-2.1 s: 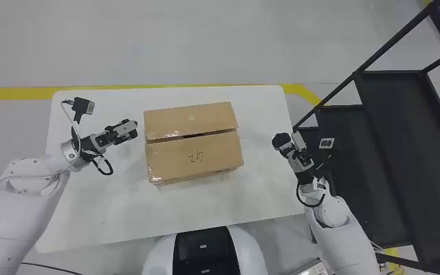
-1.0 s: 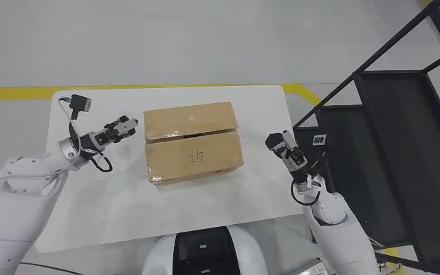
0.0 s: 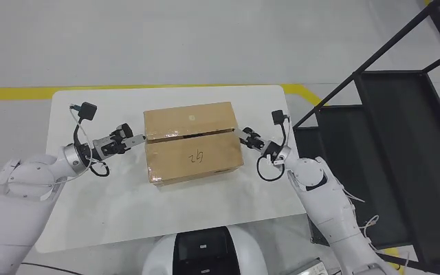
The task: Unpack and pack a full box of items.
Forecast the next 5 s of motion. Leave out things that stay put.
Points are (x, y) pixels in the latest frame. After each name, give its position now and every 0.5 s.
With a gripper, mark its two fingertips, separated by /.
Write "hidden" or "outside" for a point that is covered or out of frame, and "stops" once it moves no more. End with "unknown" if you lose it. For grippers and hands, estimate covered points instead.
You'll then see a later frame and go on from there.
cardboard box: (193, 144) (188, 147) (185, 155) (184, 164) (185, 163) (185, 160) (185, 157) (185, 157) (186, 150) (186, 146) (185, 154)
robot's left gripper: (135, 130)/(144, 139) (135, 130)/(144, 139) (135, 130)/(144, 139) (137, 130)/(146, 139) (149, 142)/(157, 150) (153, 137)/(162, 133) (155, 139)/(162, 131) (158, 123)/(160, 117) (166, 90)/(171, 84) (166, 81)/(177, 70) (159, 92)/(176, 78)
robot's right gripper: (234, 130)/(241, 133) (230, 157)/(234, 153) (225, 178)/(226, 169) (219, 221)/(219, 204) (205, 210)/(214, 199) (202, 209)/(211, 199) (202, 210)/(211, 201) (200, 211)/(209, 202) (202, 213)/(211, 203) (206, 216)/(214, 206) (207, 218)/(214, 208)

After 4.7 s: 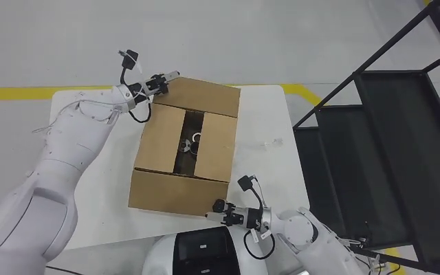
cardboard box: (186, 147) (185, 159) (189, 161) (189, 156) (189, 156) (189, 156) (188, 156) (182, 155) (177, 154) stops
metal flange with holes: (184, 146) (184, 147) (184, 153) (184, 153) (184, 153) (184, 153) (184, 153) (182, 153) stops
robot's left gripper: (164, 86)/(178, 73) (154, 98)/(173, 84) (155, 99)/(170, 85) (146, 96)/(142, 87) (139, 140)/(126, 141) (139, 140)/(126, 140) (136, 134)/(125, 133) (118, 121)/(97, 122) (117, 115)/(83, 120) (118, 118)/(110, 102) (123, 132)/(127, 113)
robot's right gripper: (207, 217)/(214, 207) (206, 219)/(213, 208) (208, 217)/(213, 208) (200, 183)/(207, 181) (175, 154)/(197, 158) (174, 153)/(196, 157) (163, 163)/(189, 168) (123, 189)/(150, 175) (85, 199)/(115, 183) (87, 193)/(116, 180) (124, 200)/(142, 182)

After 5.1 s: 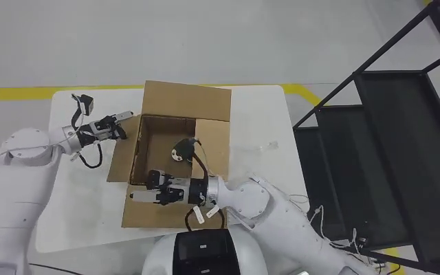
cardboard box: (175, 153) (171, 153) (171, 153) (171, 153) (173, 153) (176, 153) (183, 152) (184, 153) stops
silver ring: hidden (192, 144) (192, 144) (192, 144) (194, 144) (197, 145) (201, 144) stops
robot's left gripper: (126, 132)/(131, 113) (122, 120)/(123, 105) (167, 127)/(181, 126) (191, 134)/(207, 130) (213, 129)/(222, 125) (239, 139)/(247, 132) (240, 143)/(252, 134) (250, 148)/(264, 144) (239, 110)/(244, 97) (179, 95)/(172, 90) (145, 98)/(133, 94)
robot's right gripper: (133, 198)/(147, 180) (170, 178)/(182, 168) (208, 161)/(215, 159) (224, 159)/(226, 160) (222, 170)/(224, 167) (231, 186)/(228, 175) (243, 187)/(236, 171) (243, 188)/(239, 174) (240, 152)/(250, 161) (234, 147)/(250, 161) (225, 143)/(239, 150)

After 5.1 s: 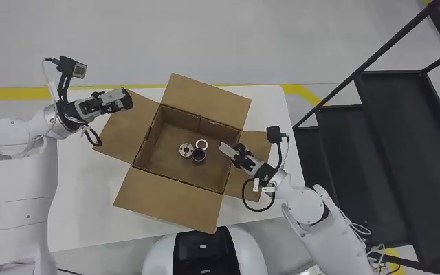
cardboard box: (186, 153) (186, 153) (188, 156) (191, 158) (192, 159) stops
metal flange with holes: (186, 150) (186, 150) (189, 153) (190, 156) stops
robot's left gripper: (134, 96)/(121, 92) (104, 107)/(100, 95) (115, 116)/(120, 106) (116, 145)/(116, 137) (108, 148)/(103, 141) (108, 130)/(88, 134) stops
robot's right gripper: (220, 146)/(233, 150) (186, 150)/(206, 152) (181, 150)/(202, 154) (182, 156)/(207, 160) (189, 152)/(211, 157) (182, 148)/(214, 154) (182, 153)/(218, 158) (182, 153)/(218, 158) (184, 153)/(220, 157) (188, 160)/(225, 162) (198, 161)/(211, 161)

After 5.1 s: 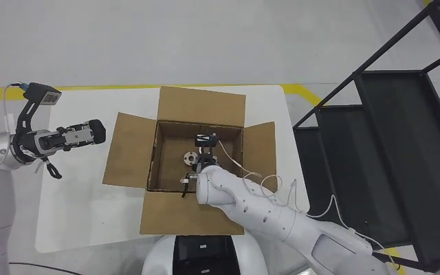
dark metal cylinder: (203, 160) (198, 153) (226, 140) (286, 126) (293, 134) (288, 145) (284, 157) (283, 157) (283, 157) (283, 157) hidden
robot's right gripper: (197, 161)/(210, 161) (191, 150)/(205, 150) (227, 138)/(238, 139) (290, 122)/(296, 128) (301, 128)/(307, 137) (288, 143)/(297, 152) (284, 151)/(293, 159) (279, 150)/(289, 157) (276, 144)/(297, 162) (290, 113)/(310, 136) (207, 145)/(245, 139)

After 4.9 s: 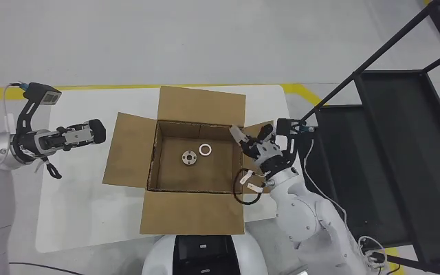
robot's right gripper: (229, 128)/(265, 129) (181, 166)/(220, 160) (181, 162)/(219, 160) (181, 162)/(219, 160) (181, 162)/(219, 160) (184, 150)/(220, 157) (187, 150)/(222, 154) (190, 150)/(225, 154) (195, 151)/(229, 154) (202, 150)/(219, 152) (202, 149)/(217, 151)

